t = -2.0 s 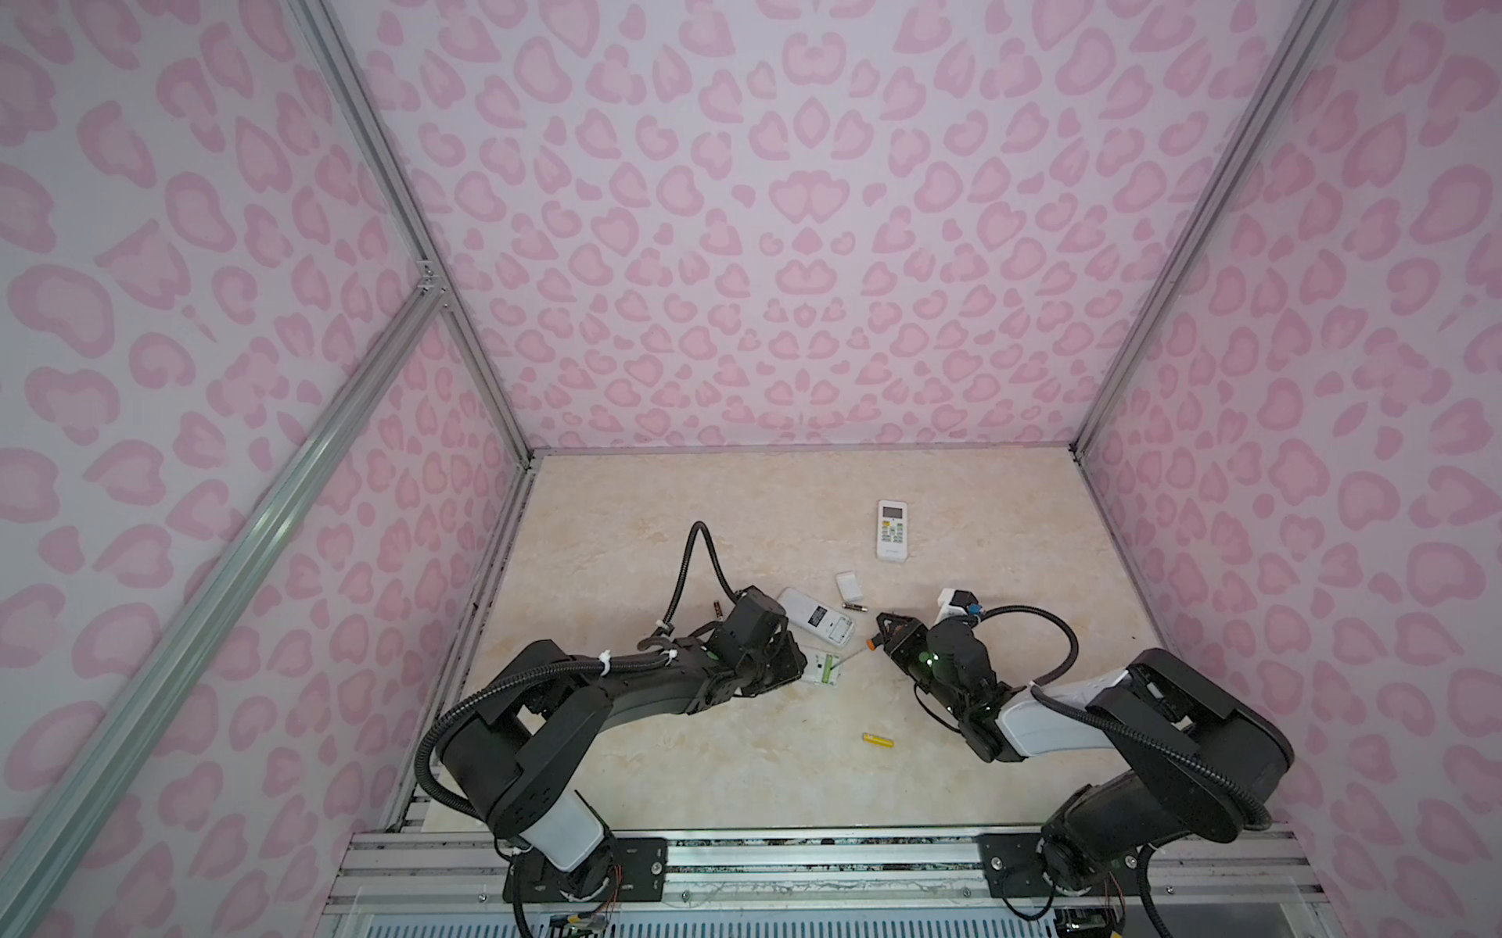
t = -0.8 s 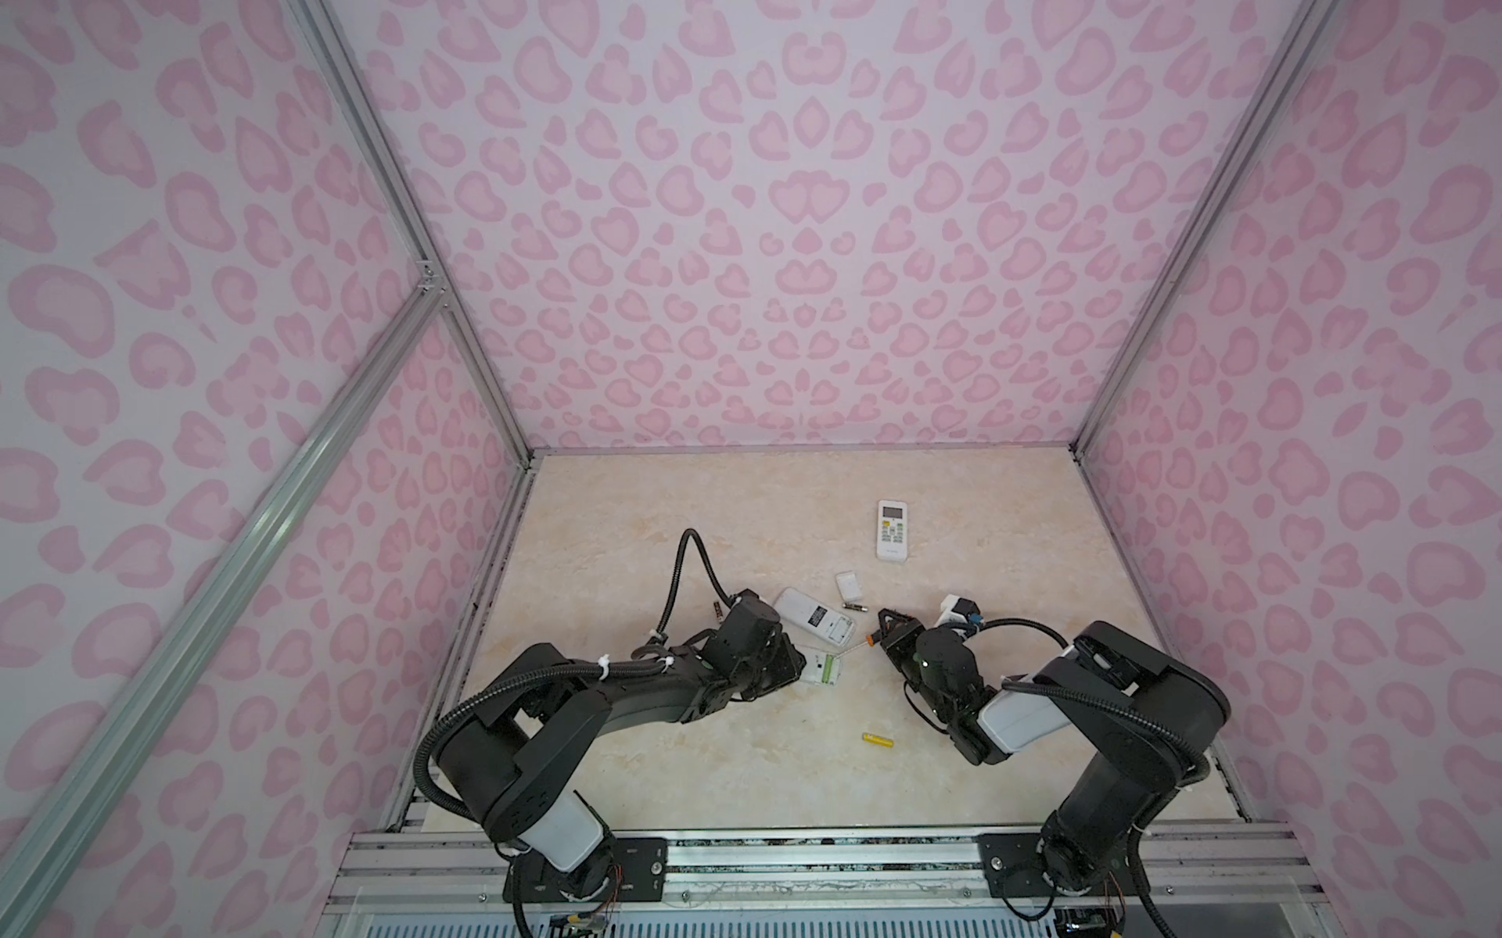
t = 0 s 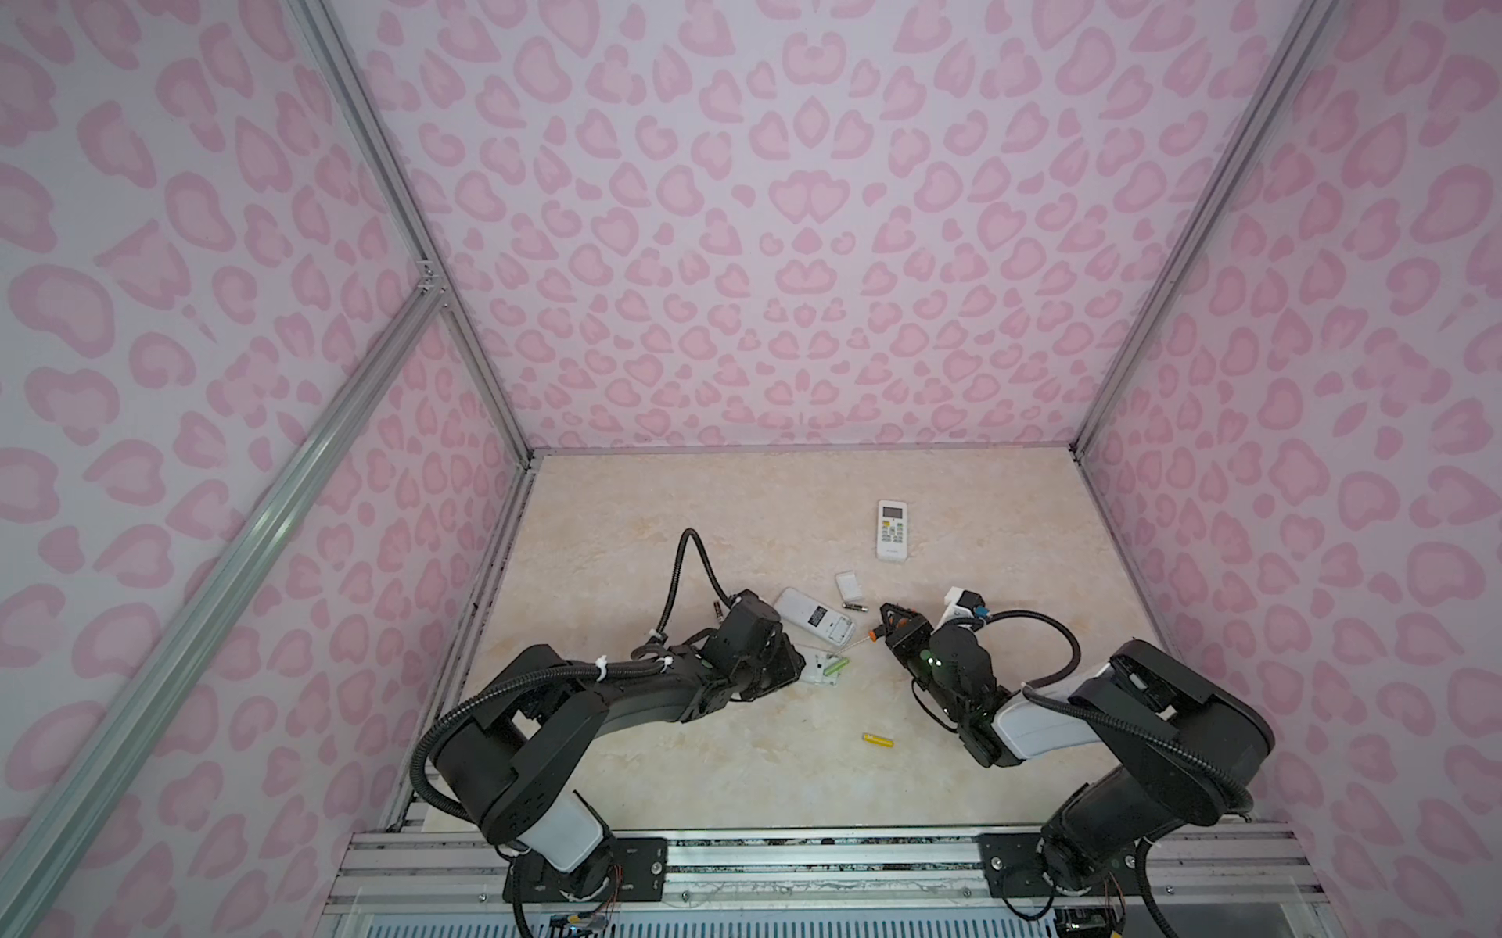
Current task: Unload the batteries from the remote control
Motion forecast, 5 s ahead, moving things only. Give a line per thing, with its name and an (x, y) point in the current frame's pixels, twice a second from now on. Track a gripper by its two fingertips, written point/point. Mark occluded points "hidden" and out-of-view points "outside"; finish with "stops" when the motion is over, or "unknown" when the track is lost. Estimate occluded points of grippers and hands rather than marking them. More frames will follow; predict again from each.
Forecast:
green battery: (836, 666) (834, 680) (836, 680) (850, 686) (889, 697) (908, 702) (920, 706) stops
orange and black screwdriver: (875, 638) (865, 637) (851, 630) (849, 633) (903, 626) (925, 645) (941, 663) (964, 653) (952, 668) stops
robot's left gripper: (793, 670)/(803, 666) (791, 674)/(801, 670) (781, 685)/(791, 681) (781, 685)/(790, 681) (778, 687)/(787, 683) (780, 679)/(790, 675) (775, 675)/(786, 672) (788, 633)/(801, 630) (770, 632)/(785, 629) (760, 625)/(775, 622) (756, 622)/(772, 619)
robot's right gripper: (886, 609)/(890, 615) (872, 605)/(879, 609) (838, 600)/(848, 601) (843, 607)/(853, 607) (880, 595)/(891, 596) (945, 646)/(955, 648) (931, 635)/(941, 638) (955, 634)/(966, 636) (939, 642)/(967, 646) (938, 638)/(967, 642) (913, 572)/(954, 577)

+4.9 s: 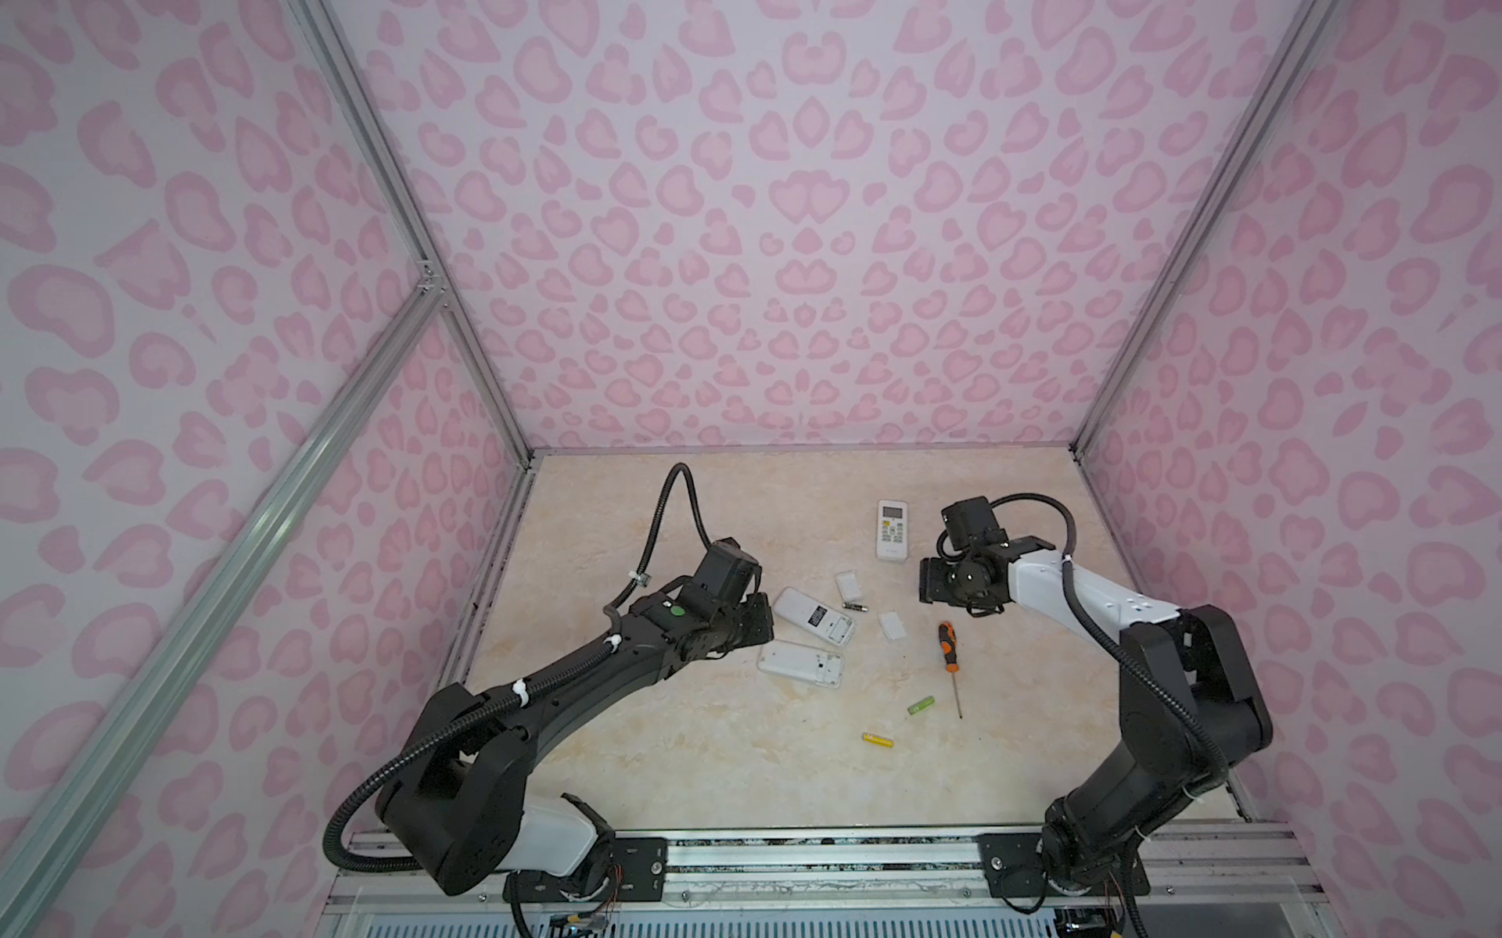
white remote control with display: (892, 530) (892, 530) (892, 530) (876, 533) (820, 545) (781, 556) (779, 557) (774, 551) (775, 543) (784, 536) (786, 535)
robot's left gripper: (757, 622)/(772, 619) (777, 608)/(806, 607) (785, 608)/(812, 608) (761, 602)/(788, 600) (732, 567)/(766, 560) (750, 560)/(779, 550) (760, 575)/(781, 564) (776, 556)/(781, 553) (774, 543)/(779, 543) (786, 532)/(789, 534) (766, 527)/(782, 530)
robot's right gripper: (921, 589)/(961, 594) (875, 540)/(918, 544) (877, 546)/(907, 547) (871, 553)/(895, 553) (808, 578)/(832, 570) (776, 593)/(800, 583) (775, 602)/(799, 594) (770, 591)/(800, 581) (781, 588)/(801, 581) (786, 578)/(787, 576) (791, 575)/(793, 573)

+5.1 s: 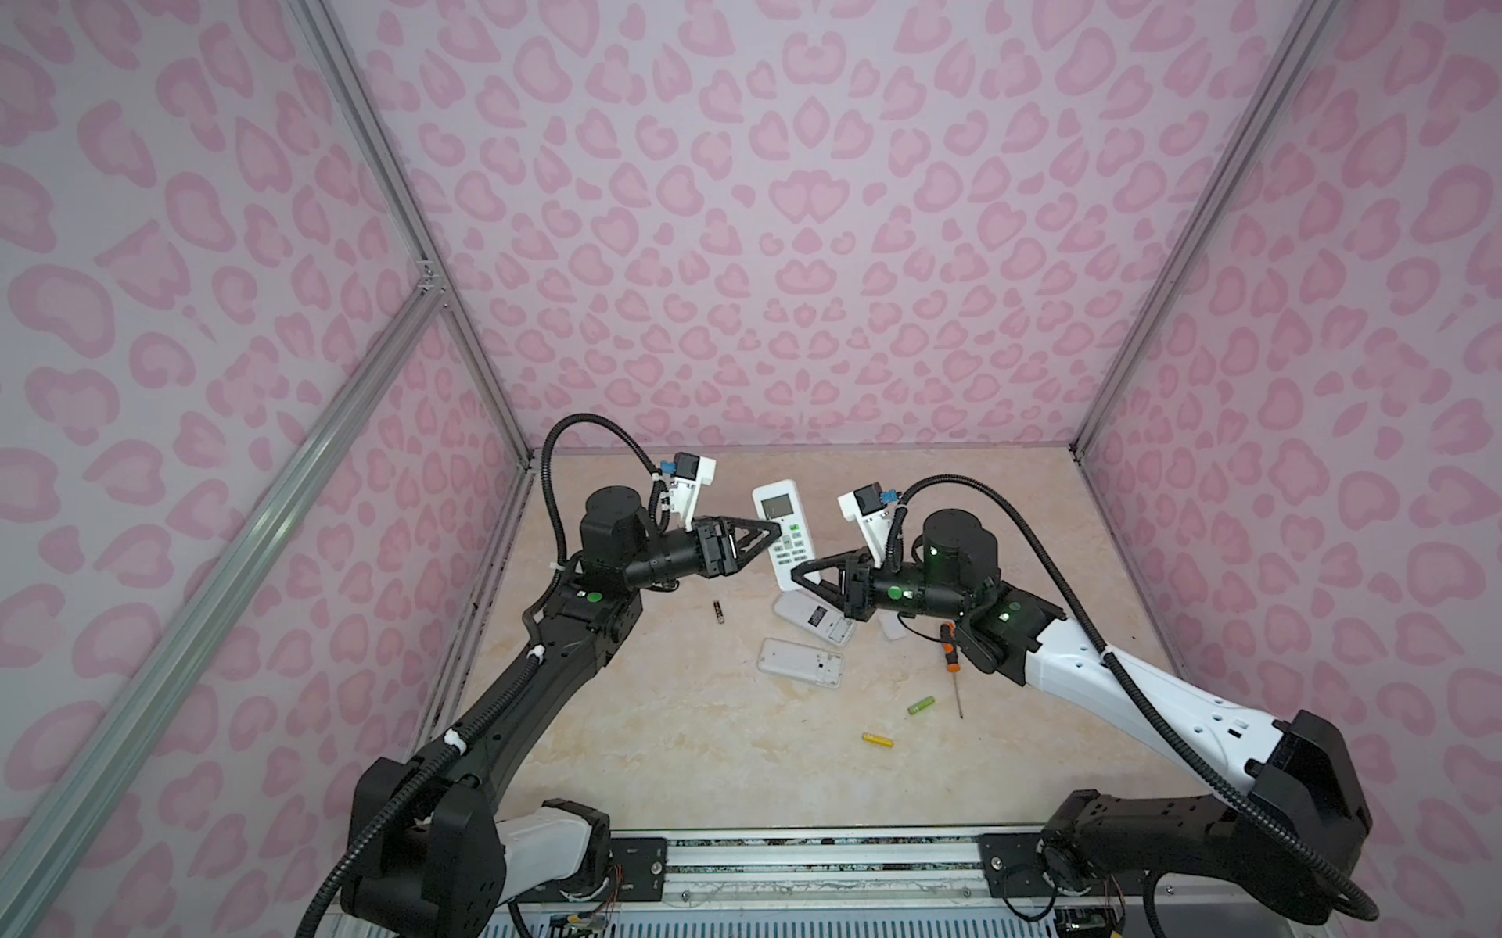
white remote control with display: (786, 535) (786, 574) (771, 603) (766, 614) (763, 613) (742, 608) (739, 594) stops
robot's left gripper: (760, 528)/(778, 529) (700, 550)/(723, 528) (716, 590)/(732, 560) (739, 608)/(749, 588) (747, 599)/(751, 591) (703, 599)/(707, 592) (714, 568)/(718, 564) stops
robot's right gripper: (793, 574)/(797, 572) (812, 610)/(818, 604) (805, 620)/(810, 612) (799, 629)/(803, 621) (794, 641)/(809, 612) (786, 624)/(818, 603) (775, 605)/(803, 600) (777, 586)/(793, 587) (771, 590)/(787, 592) (781, 596)/(795, 599) (782, 597)/(790, 599)

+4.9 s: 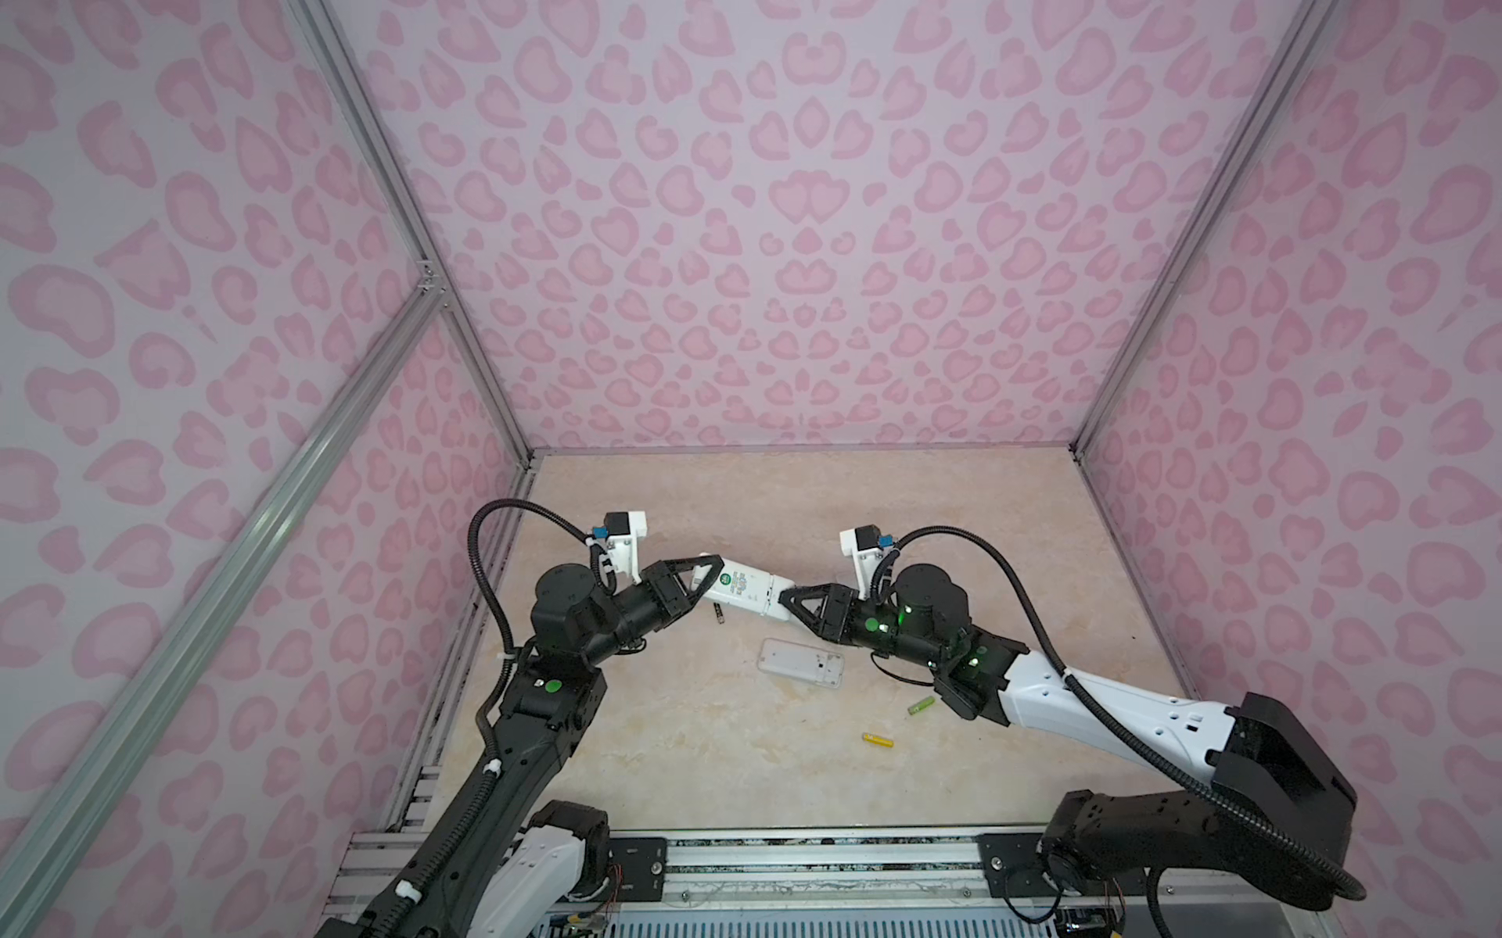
white remote control with display: (746, 589) (744, 590) (744, 591) (744, 591) (746, 591) (737, 602) (727, 614) (725, 645) (740, 684) stops
white battery cover: (779, 598) (777, 600) (783, 600) (784, 600) (788, 600) (770, 659) (750, 722) (737, 764) stops
robot's left gripper: (718, 564)/(721, 561) (718, 565)/(721, 562) (717, 567)/(720, 564) (716, 566)/(719, 564) (718, 565)/(721, 562) (715, 567)/(718, 564) (714, 572)/(717, 568) (700, 617)/(705, 613) (724, 672)/(729, 667) (714, 669)/(725, 658) (679, 677)/(720, 649)
robot's right gripper: (782, 597)/(790, 599) (771, 599)/(783, 602) (778, 600)/(785, 603) (779, 601)/(784, 603) (783, 601)/(787, 603) (781, 598)/(786, 600) (789, 599)/(797, 601) (793, 676)/(812, 669) (856, 671)/(880, 669) (939, 630)/(976, 636) (948, 634)/(986, 640)

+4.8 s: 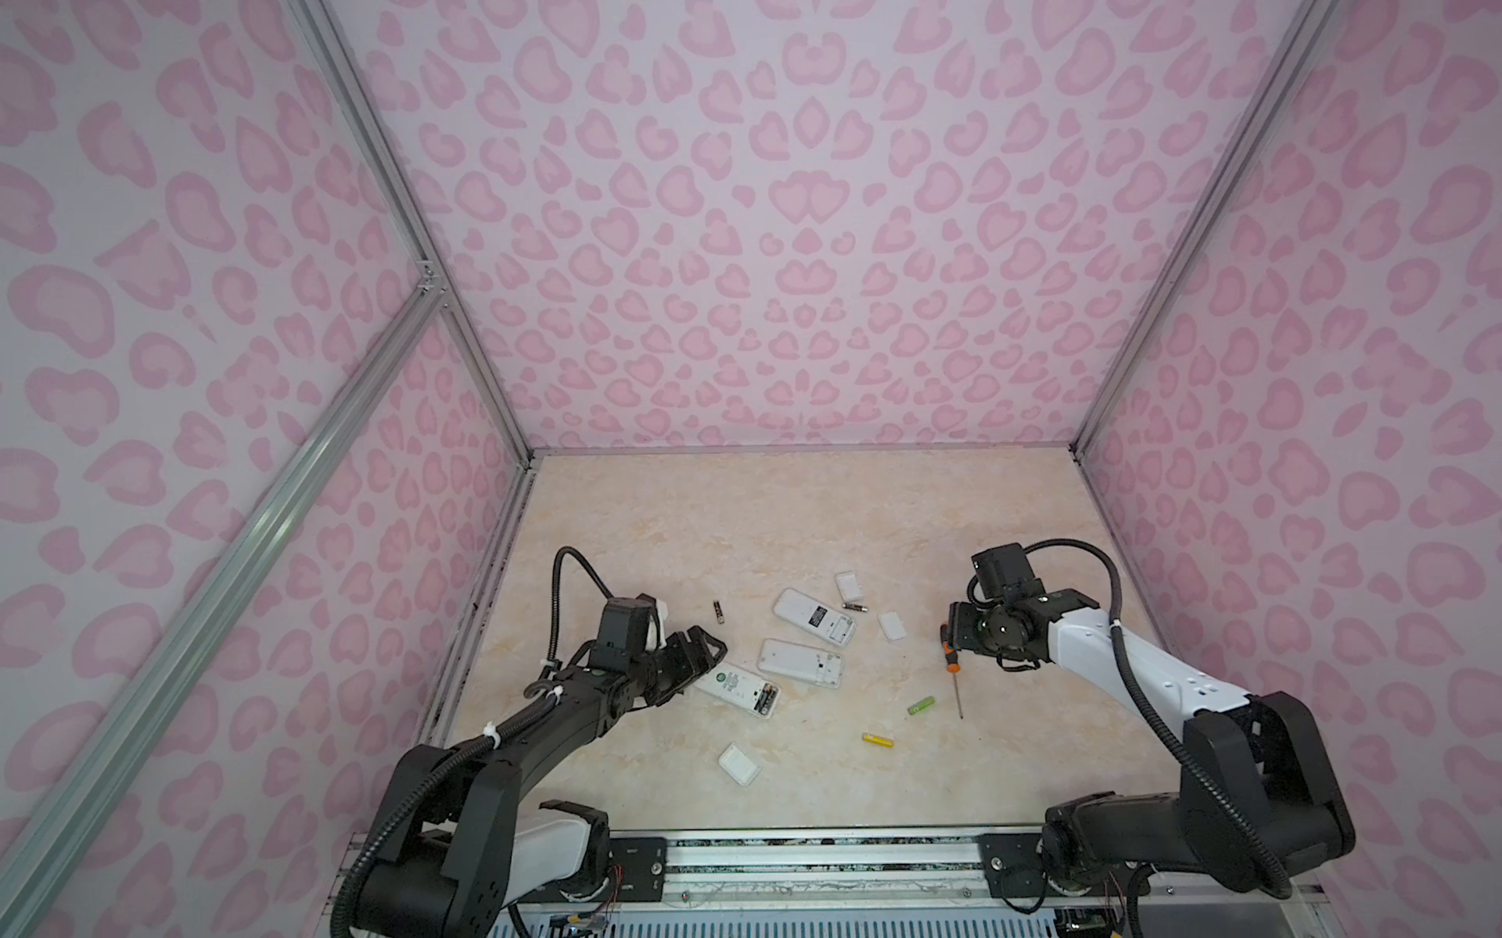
orange and black screwdriver: (950, 666) (950, 666) (950, 666) (953, 627) (912, 598) (879, 580) (846, 563) (819, 562) (799, 570) (798, 574) (804, 588)
robot's left gripper: (692, 673)/(724, 649) (665, 668)/(711, 644) (678, 649)/(729, 635) (709, 616)/(757, 616) (785, 609)/(826, 626) (826, 604)/(845, 619) (841, 611)/(841, 612) (804, 610)/(805, 610) (792, 616)/(793, 616) (787, 616)/(789, 617) (745, 615)/(778, 627)
robot's right gripper: (950, 632)/(988, 639) (941, 635)/(977, 640) (941, 643)/(950, 644) (949, 601)/(958, 602) (889, 555)/(896, 555) (840, 535)/(842, 532) (830, 529)/(834, 526) (808, 537)/(830, 536) (785, 548)/(810, 550) (780, 550)/(799, 553) (788, 563)/(798, 563)

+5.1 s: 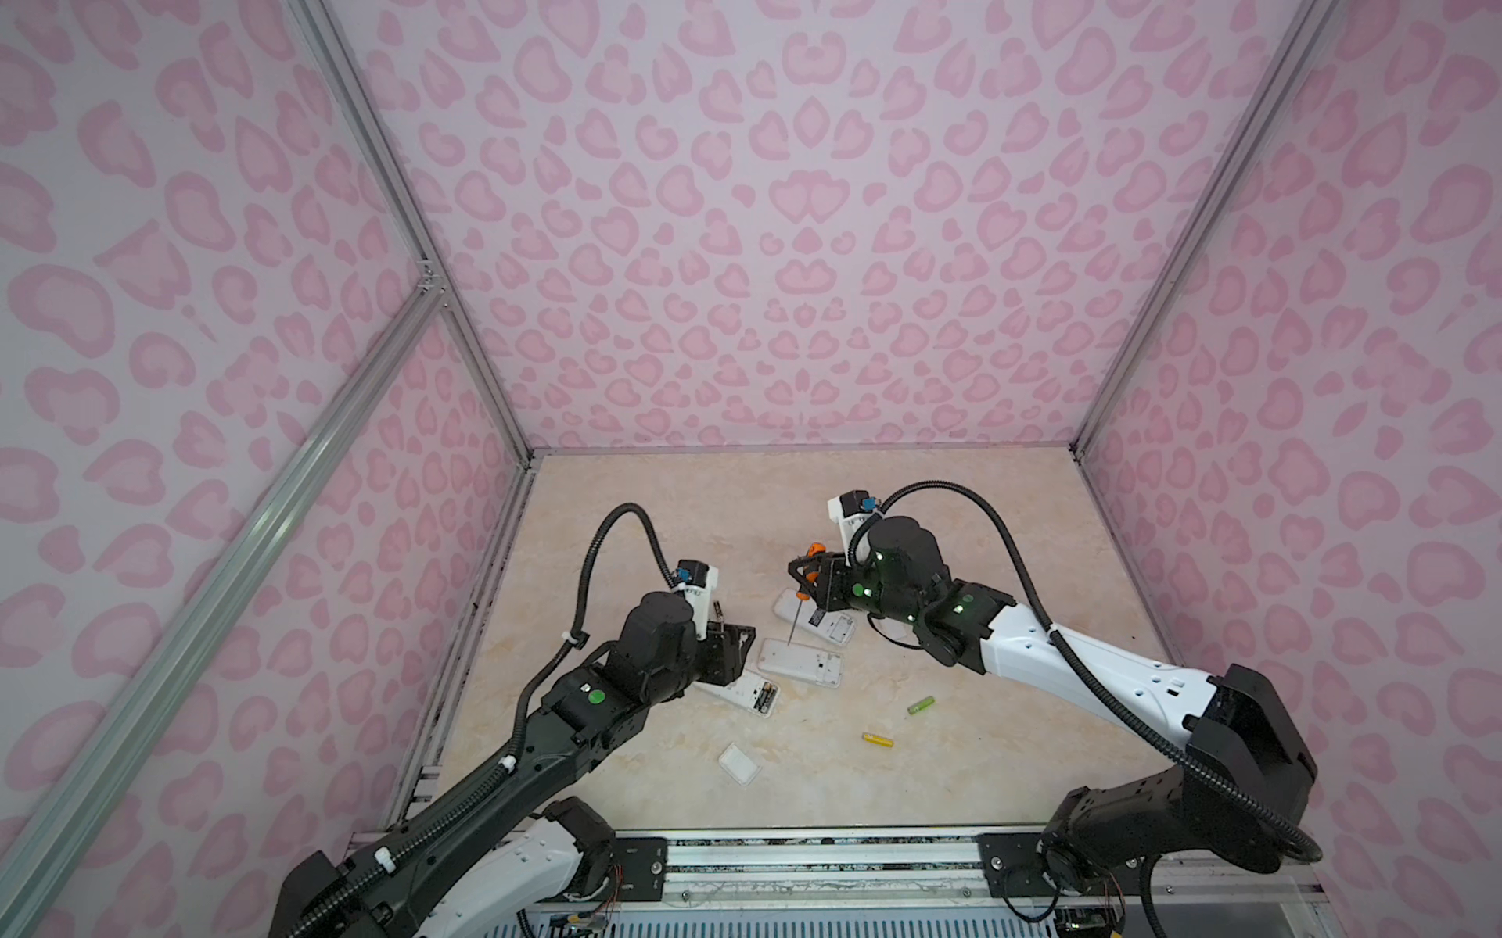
orange and black screwdriver: (805, 591) (791, 615) (778, 640) (769, 655) (766, 655) (764, 656) (766, 657) (766, 657) (764, 657) (759, 666) (753, 666)
robot's left gripper: (723, 627)/(754, 631) (708, 706)/(724, 696) (721, 680)/(736, 672) (723, 678)/(738, 669) (720, 692)/(734, 683) (721, 701)/(733, 693) (731, 709)/(740, 701) (740, 706)/(749, 699) stops
robot's right gripper: (790, 568)/(799, 567) (763, 609)/(772, 605) (773, 622)/(782, 617) (736, 655)/(744, 647) (745, 643)/(754, 637) (743, 640)/(753, 634) (749, 646)/(760, 641) stops

